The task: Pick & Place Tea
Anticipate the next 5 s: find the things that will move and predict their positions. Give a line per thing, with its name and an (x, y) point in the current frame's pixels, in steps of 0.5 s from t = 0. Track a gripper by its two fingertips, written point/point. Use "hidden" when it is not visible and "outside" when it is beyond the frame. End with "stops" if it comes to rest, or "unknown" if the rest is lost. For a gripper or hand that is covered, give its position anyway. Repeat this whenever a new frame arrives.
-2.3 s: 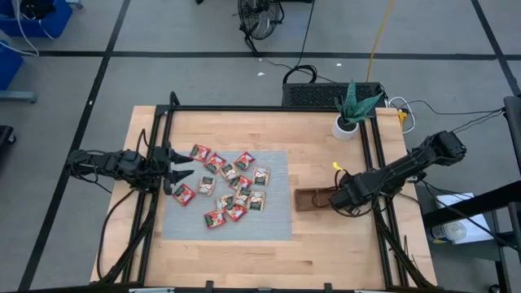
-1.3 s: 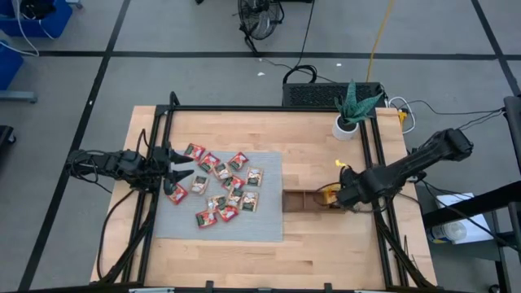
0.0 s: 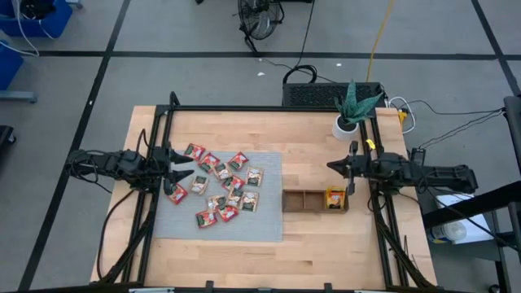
robot's left gripper: (193, 160)/(194, 171) (193, 160)/(194, 171) (193, 160)/(194, 171) (193, 160)/(194, 170) (188, 144)/(191, 155) (201, 142)/(207, 152) (226, 156)/(230, 167) (240, 162)/(241, 173) (239, 163)/(241, 173) (238, 167)/(239, 172) (239, 170)/(239, 170)

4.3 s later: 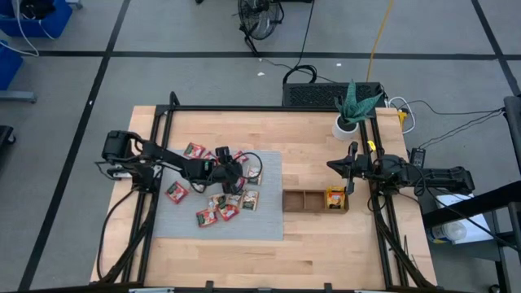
red tea packet: (238, 160) (240, 160) (243, 160) (245, 159) (248, 157) (252, 156) (252, 156) (250, 154) (251, 152) (257, 150) (264, 152)
red tea packet: (194, 151) (194, 151) (194, 151) (194, 151) (197, 148) (202, 145) stops
robot's left gripper: (238, 162)/(240, 172) (239, 171)/(239, 171) (241, 164)/(242, 166) (236, 156)/(238, 165) (237, 155)/(238, 164) (243, 154)/(244, 163) (245, 156)/(246, 164) (246, 161)/(247, 163) (246, 157)/(246, 157) (247, 147)/(247, 147) (260, 157)/(260, 157)

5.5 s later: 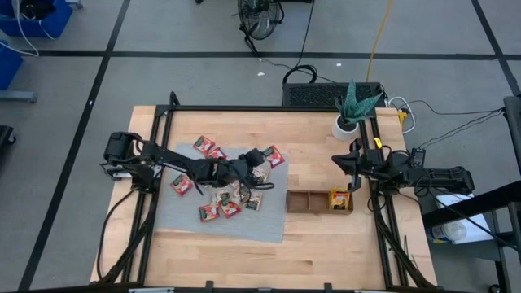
red tea packet: (274, 156) (278, 153) (284, 168) (284, 169) (283, 169) (284, 168) (295, 174) (311, 186) (319, 195) stops
robot's left gripper: (264, 153)/(264, 153) (271, 150)/(271, 150) (275, 163)/(275, 163) (274, 164)/(274, 164) (274, 163)/(274, 163) (274, 163)/(274, 163) (268, 153)/(268, 154) (275, 153)/(276, 155) stops
robot's right gripper: (329, 159)/(329, 159) (318, 155)/(318, 155) (291, 152)/(292, 149) (282, 157)/(281, 152) (283, 160)/(282, 156) (279, 162)/(279, 162) (293, 155)/(293, 154) (311, 187)/(311, 187) (317, 193)/(317, 193) (314, 193)/(314, 193) (312, 192)/(314, 187)

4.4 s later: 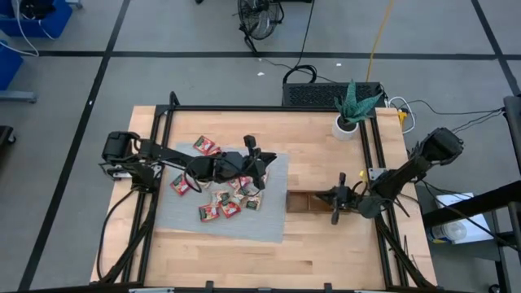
red tea packet: (204, 145) (204, 145) (204, 145) (204, 145) hidden hidden hidden hidden hidden (245, 135) (267, 146)
robot's left gripper: (277, 154)/(277, 156) (276, 154)/(277, 157) (276, 155)/(277, 157) (239, 129)/(242, 132) (202, 149)/(210, 156) (208, 143)/(216, 149) (204, 146)/(212, 152) (207, 148)/(209, 149) (212, 142)/(212, 142) (251, 143)/(251, 143) (265, 151)/(265, 151)
robot's right gripper: (314, 194)/(314, 194) (312, 192)/(313, 189) (314, 189)/(316, 180) (323, 170)/(328, 162) (322, 166)/(328, 158) (321, 166)/(326, 158) (321, 166)/(326, 159) (321, 166)/(326, 159) (321, 166)/(326, 159) (300, 160)/(303, 154) (278, 157)/(280, 149)

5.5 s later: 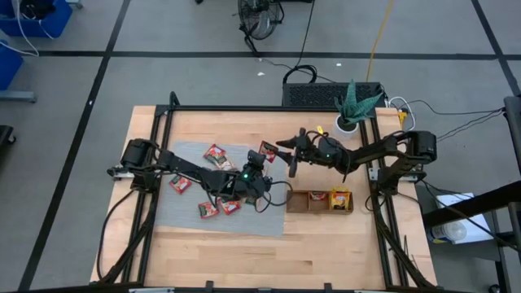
red tea packet: (268, 151) (269, 151) (290, 174) (312, 197) (318, 199) stops
robot's left gripper: (266, 155)/(266, 156) (267, 155)/(267, 155) (266, 159)/(267, 162) (262, 152)/(263, 155) (262, 150)/(263, 153) (262, 150)/(263, 153) (262, 150)/(263, 153) (262, 150)/(263, 153) (262, 150)/(263, 153) (239, 142)/(243, 148) (216, 141)/(226, 150)
robot's right gripper: (273, 149)/(275, 142) (269, 148)/(270, 147) (281, 154)/(281, 154) (315, 199)/(315, 199) (320, 199)/(320, 199) (320, 196)/(320, 196) (318, 197)/(318, 197) (318, 194)/(318, 193) (316, 197)/(318, 188) (321, 182)/(324, 173) (319, 182)/(322, 173)

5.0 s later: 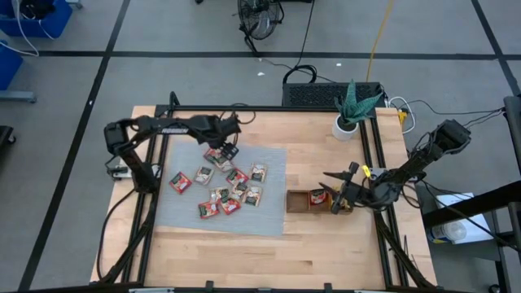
red tea packet: (214, 154) (214, 154) (215, 152) (228, 139) (262, 118) (272, 126) (276, 129) (275, 129) (275, 130) (269, 128) (268, 127)
robot's left gripper: (216, 141)/(226, 150) (210, 150)/(220, 157) (215, 151)/(220, 155) (231, 131)/(231, 131) (267, 113)/(267, 113) (277, 126)/(277, 126) (277, 126)/(277, 127) (276, 124)/(276, 125) (273, 121)/(274, 122) (270, 122)/(270, 124) (269, 125)/(269, 125)
robot's right gripper: (319, 182)/(322, 173) (317, 178)/(321, 170) (317, 177)/(321, 169) (313, 173)/(316, 165) (300, 150)/(304, 143) (273, 139)/(277, 131) (272, 132)/(277, 124) (273, 132)/(273, 132) (275, 144)/(275, 144) (280, 155)/(280, 155) (276, 147)/(277, 144)

